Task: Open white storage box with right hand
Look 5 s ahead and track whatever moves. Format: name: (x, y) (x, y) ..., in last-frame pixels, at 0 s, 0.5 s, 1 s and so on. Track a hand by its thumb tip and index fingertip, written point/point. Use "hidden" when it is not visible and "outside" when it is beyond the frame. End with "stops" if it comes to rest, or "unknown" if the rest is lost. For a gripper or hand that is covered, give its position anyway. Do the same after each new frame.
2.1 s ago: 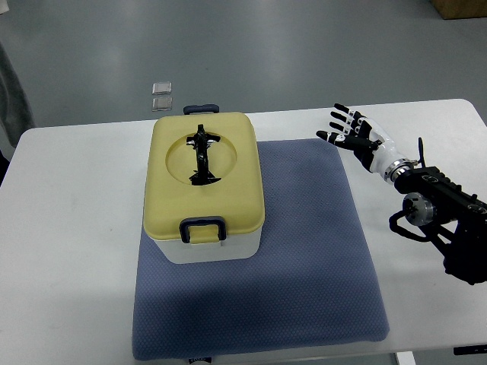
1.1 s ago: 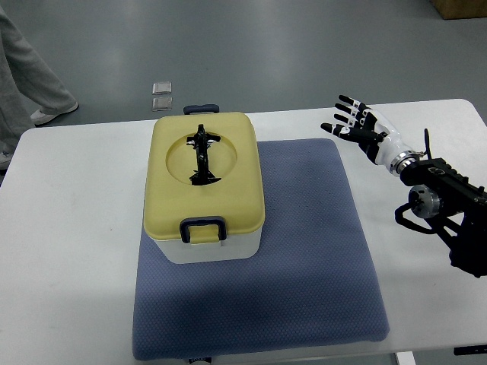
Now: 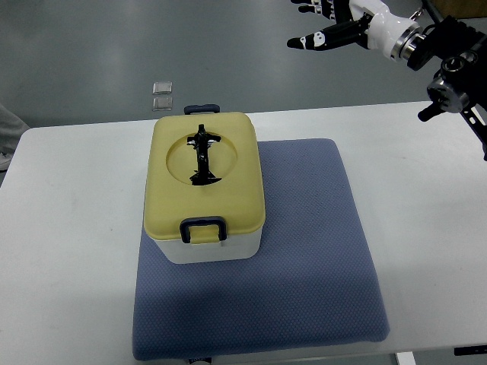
white and black robot hand: (288, 43)/(302, 0) (273, 48)/(273, 12) (257, 87)/(226, 36) (241, 118)/(188, 64) (228, 137)/(165, 97) (232, 151)/(165, 125) (234, 167)/(170, 152) (235, 162)/(181, 155) (227, 168)/(179, 167) (218, 161)/(193, 162) (211, 148)/(194, 152)

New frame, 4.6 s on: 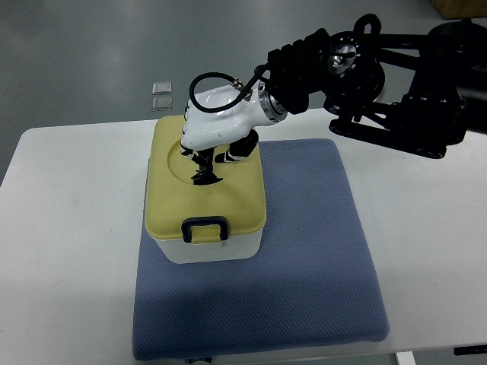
yellow lid with black handle: (205, 173) (201, 167) (203, 148) (250, 95) (312, 113) (344, 148) (326, 160) (324, 169) (325, 173) stops
white and black robot hand: (216, 159)/(197, 160) (210, 143)/(192, 148) (215, 113)/(193, 119) (272, 64)/(251, 68) (330, 85)/(312, 86) (359, 121)/(341, 124) (345, 140)/(325, 147) (342, 159)/(313, 145) (332, 133)/(309, 101) (312, 54)/(313, 14) (308, 52)/(324, 22)

